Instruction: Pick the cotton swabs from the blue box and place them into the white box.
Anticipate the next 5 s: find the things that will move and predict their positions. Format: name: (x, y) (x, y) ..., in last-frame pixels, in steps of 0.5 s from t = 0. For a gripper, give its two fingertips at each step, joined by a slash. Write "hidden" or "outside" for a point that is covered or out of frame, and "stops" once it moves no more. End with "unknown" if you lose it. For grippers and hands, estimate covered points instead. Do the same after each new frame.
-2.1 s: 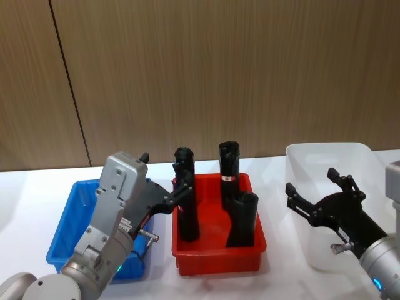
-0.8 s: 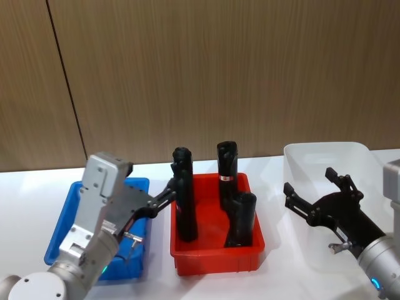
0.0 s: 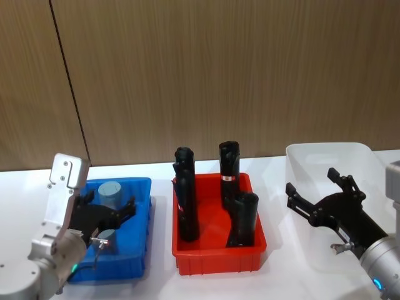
cotton swab jar with blue lid: (106, 241) (106, 241) (106, 241) (106, 241) (106, 241) (106, 241) (107, 241) (105, 226) (109, 204) (123, 189) (142, 188)
robot's left gripper: (90, 198)/(128, 205) (80, 211)/(117, 217) (79, 222)/(117, 227) (88, 228)/(123, 233) (89, 229)/(124, 234) (90, 233)/(124, 238) (95, 236)/(118, 239) (92, 220)/(116, 225) (96, 192)/(121, 200) (113, 175)/(136, 186) (136, 172)/(156, 188)

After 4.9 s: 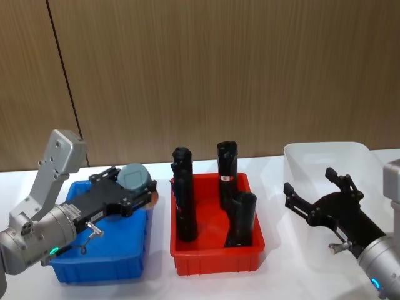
cotton swab jar with blue lid: (138, 186) (160, 196) (181, 210) stops
robot's left gripper: (132, 172)/(152, 187) (157, 180)/(173, 198) (177, 193)/(189, 211) stops
robot's right gripper: (287, 185)/(327, 170) (287, 185)/(328, 170) (287, 185)/(327, 170) (287, 185)/(328, 170) (279, 189)/(317, 172) (258, 206)/(291, 181) (230, 223)/(259, 189) (212, 233)/(237, 197) (201, 238)/(224, 200) (189, 241)/(212, 202) (178, 240)/(200, 201)

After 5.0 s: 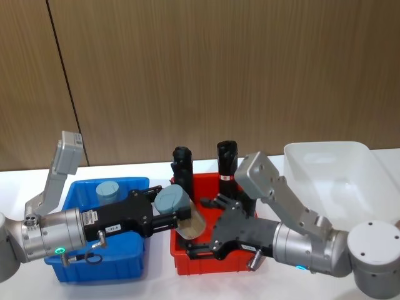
cotton swab jar with blue lid: (180, 212) (180, 212) (180, 212) (182, 212) (179, 214) (184, 208) (217, 187) (268, 154) (312, 140) (331, 171) (349, 203)
robot's right gripper: (178, 240)/(200, 201) (171, 237)/(193, 199) (170, 238)/(191, 199) (173, 231)/(185, 206) (171, 233)/(183, 208) (175, 227)/(189, 203) (211, 201)/(226, 180) (261, 167)/(278, 149) (301, 152)/(320, 139) (319, 165)/(338, 153) (318, 177)/(347, 159)

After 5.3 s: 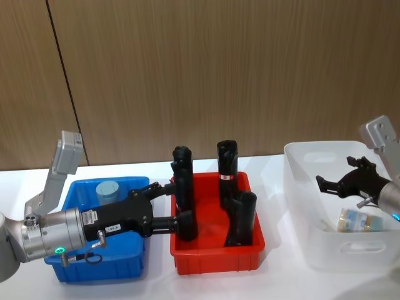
robot's left gripper: (175, 190)/(190, 217) (176, 189)/(195, 216) (175, 186)/(199, 212) (171, 181)/(200, 206) (165, 175)/(198, 198) (157, 168)/(193, 189) (146, 161)/(186, 180) stops
robot's right gripper: (318, 178)/(347, 159) (309, 180)/(340, 161) (298, 183)/(331, 165) (290, 184)/(326, 168) (287, 184)/(327, 170) (287, 184)/(328, 170) (287, 185)/(328, 170) (287, 185)/(328, 170) (284, 188)/(323, 173) (269, 196)/(305, 178) (250, 206)/(282, 186)

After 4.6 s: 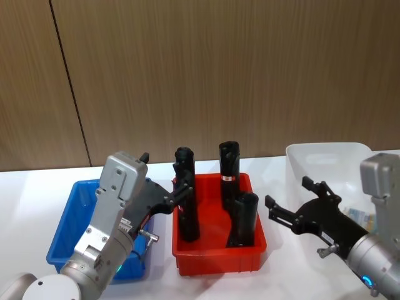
black roll of garbage bags: (242, 224) (242, 224) (242, 224) (242, 224) (242, 223) (242, 213) (249, 182) (272, 139) (306, 123) (323, 122) (328, 123)
robot's right gripper: (265, 198)/(301, 179) (247, 208)/(279, 188) (236, 212)/(266, 193) (230, 212)/(259, 194) (231, 206)/(250, 194) (234, 195)/(248, 187) (242, 156)/(254, 150) (274, 112)/(287, 107) (309, 97)/(322, 92) (324, 99)/(337, 95) (328, 100)/(342, 95)

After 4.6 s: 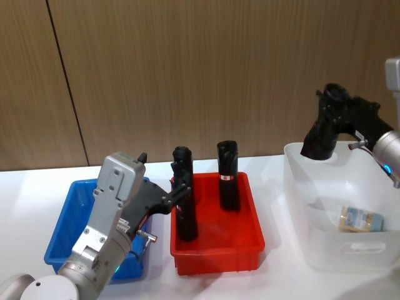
black roll of garbage bags: (326, 122) (328, 123) (331, 123) (333, 124) (332, 124) (331, 124) (326, 128) (323, 133) (323, 135) (319, 136) (319, 136)
robot's right gripper: (325, 100)/(339, 95) (329, 101)/(342, 96) (330, 101)/(343, 96) (330, 101)/(343, 96) (330, 101)/(343, 96) (330, 101)/(343, 96) (324, 106)/(338, 101) (320, 110)/(333, 106) stops

